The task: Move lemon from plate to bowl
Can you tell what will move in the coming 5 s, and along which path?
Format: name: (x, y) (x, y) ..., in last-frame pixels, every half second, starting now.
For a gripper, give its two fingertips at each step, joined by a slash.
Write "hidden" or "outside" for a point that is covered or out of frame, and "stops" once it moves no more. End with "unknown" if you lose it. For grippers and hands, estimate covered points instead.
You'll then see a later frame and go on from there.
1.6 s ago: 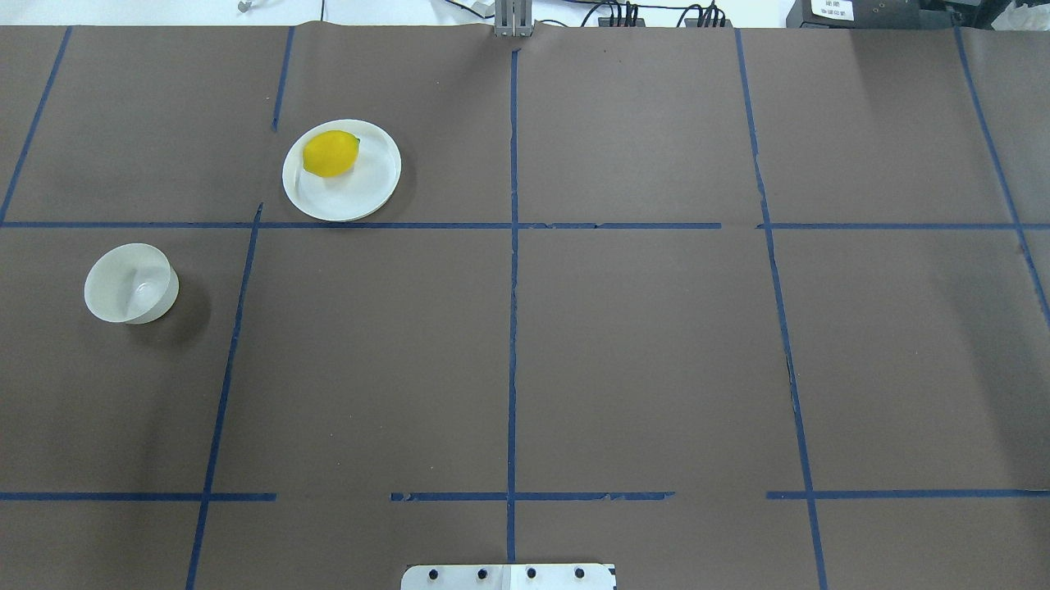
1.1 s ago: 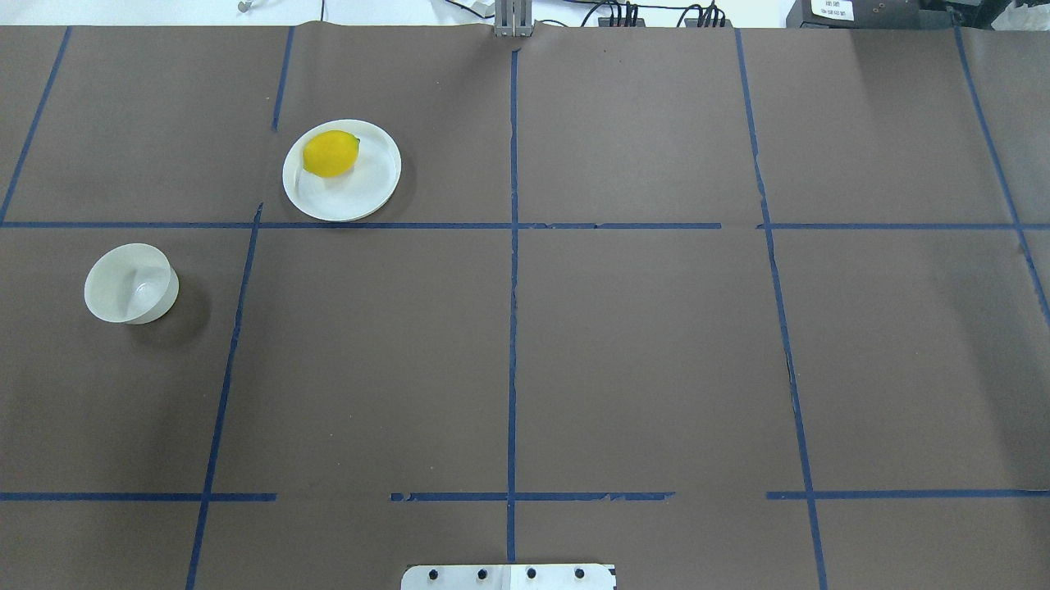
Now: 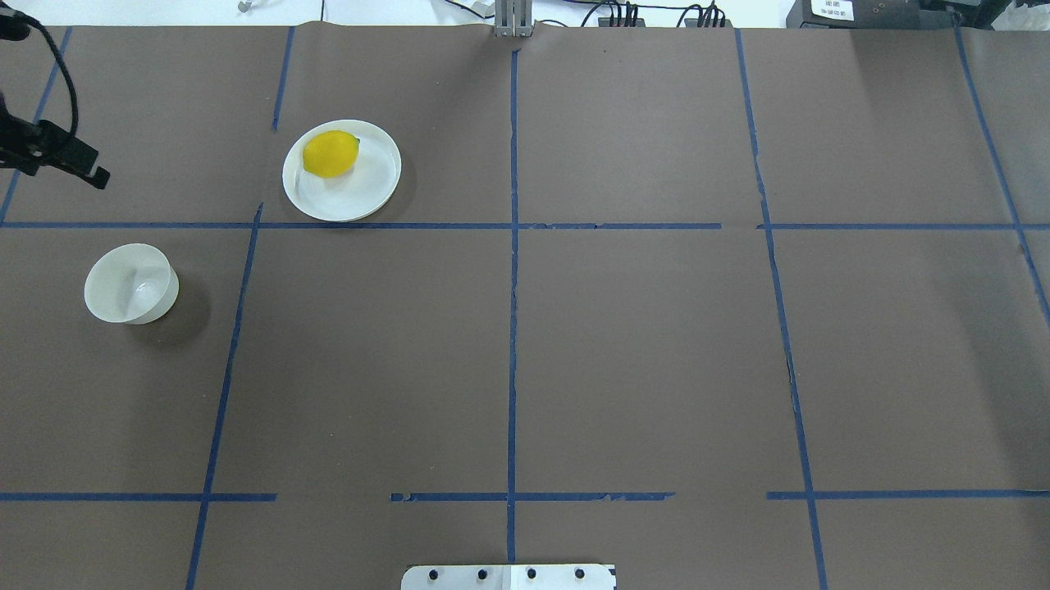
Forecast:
yellow lemon: (330, 154) (330, 154) (330, 154) (330, 154) (330, 154) (330, 154) (330, 154) (330, 154) (330, 154) (331, 153) (317, 130)
robot's left gripper: (38, 169)/(101, 182) (173, 179)/(235, 188) (254, 163)/(311, 167) (291, 161)/(345, 165) (297, 157)/(350, 162) (300, 155)/(353, 160) (301, 159)/(353, 164) (306, 159)/(357, 164) (309, 157)/(361, 162) (313, 157)/(359, 161) (299, 135)/(346, 138)

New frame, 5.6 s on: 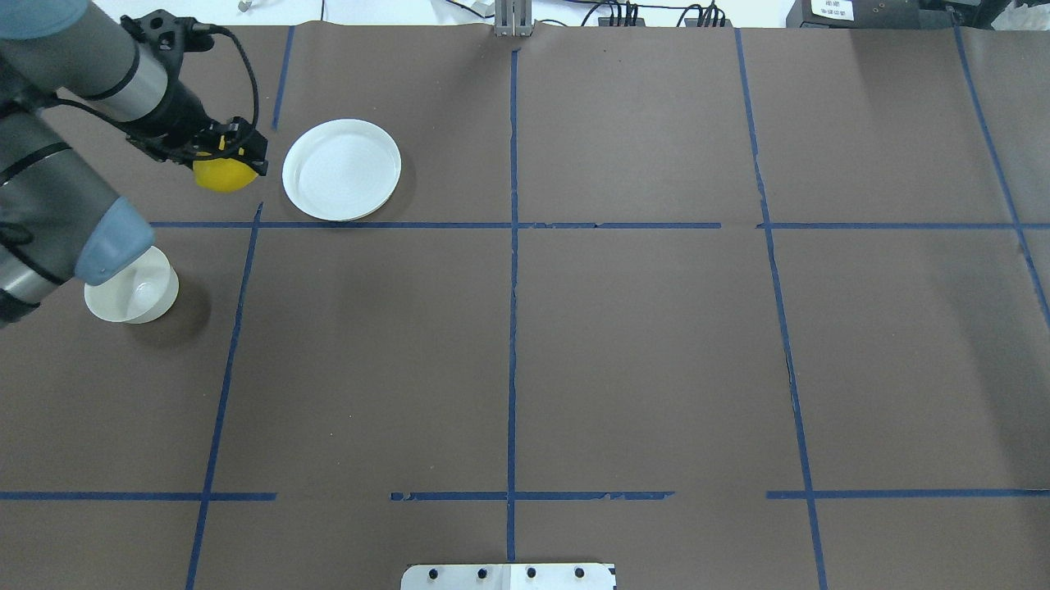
yellow lemon: (225, 167) (160, 216) (94, 266) (101, 282) (122, 293) (131, 289) (139, 284) stops
robot's left gripper: (209, 169)/(263, 171) (115, 235)/(170, 236) (67, 271)/(122, 273) (84, 275)/(137, 278) (90, 271)/(149, 274) (93, 268)/(151, 272) (9, 193)/(72, 206) outside outside outside outside

